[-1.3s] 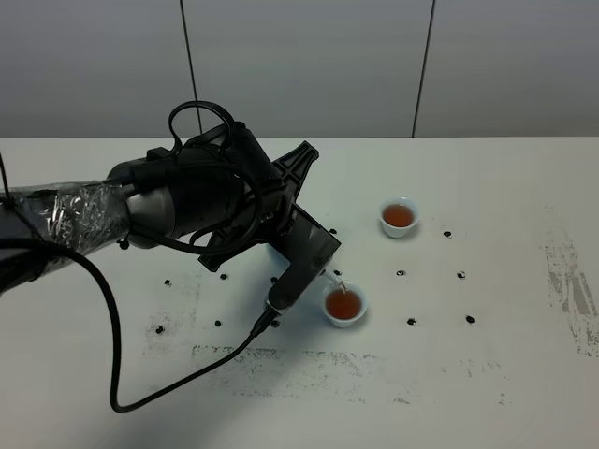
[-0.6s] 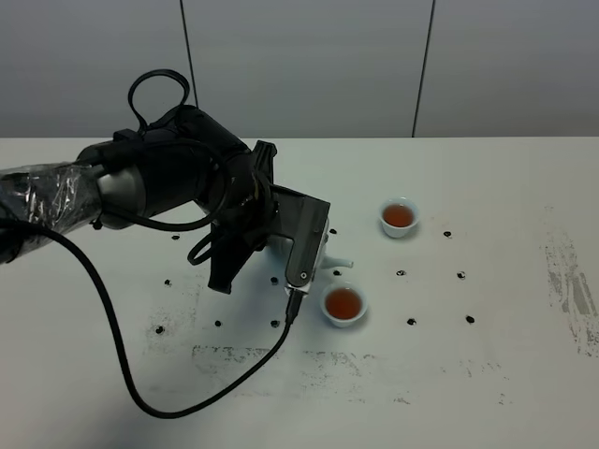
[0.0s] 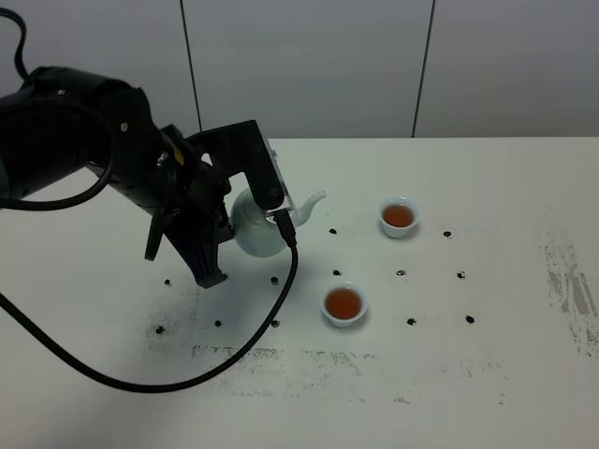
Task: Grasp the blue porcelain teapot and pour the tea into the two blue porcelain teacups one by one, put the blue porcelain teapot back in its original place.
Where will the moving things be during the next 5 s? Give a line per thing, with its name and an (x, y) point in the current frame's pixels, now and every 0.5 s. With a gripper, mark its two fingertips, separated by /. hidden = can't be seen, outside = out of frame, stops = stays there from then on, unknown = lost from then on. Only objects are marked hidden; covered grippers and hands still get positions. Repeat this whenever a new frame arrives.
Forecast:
pale blue porcelain teapot: (263, 223) (259, 263) (273, 288) (273, 286) (272, 283) (262, 283) (213, 292) (165, 300) (158, 304) stops
black robot gripper: (220, 233)/(230, 243) (221, 282)/(232, 292) (236, 309)/(247, 318) (235, 306)/(246, 316) (235, 304)/(246, 313) (225, 304)/(236, 314) (178, 315)/(190, 324) (132, 326)/(145, 335) (126, 331)/(139, 339) stops

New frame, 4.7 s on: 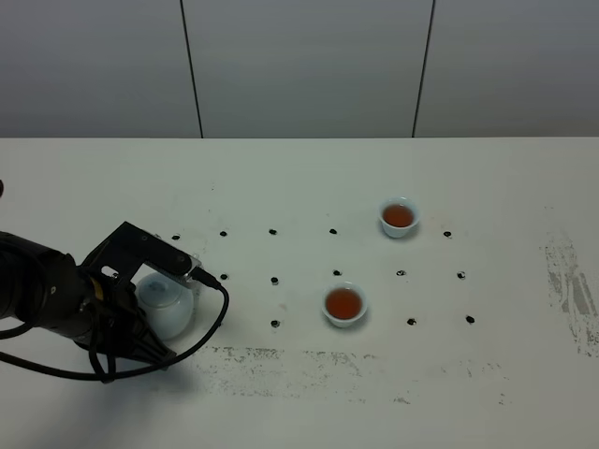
black robot gripper: (128, 332)/(141, 340) (125, 333)/(140, 342) (112, 316)/(130, 326) (85, 272)/(107, 284) (62, 236)/(88, 250) outside outside outside outside outside outside

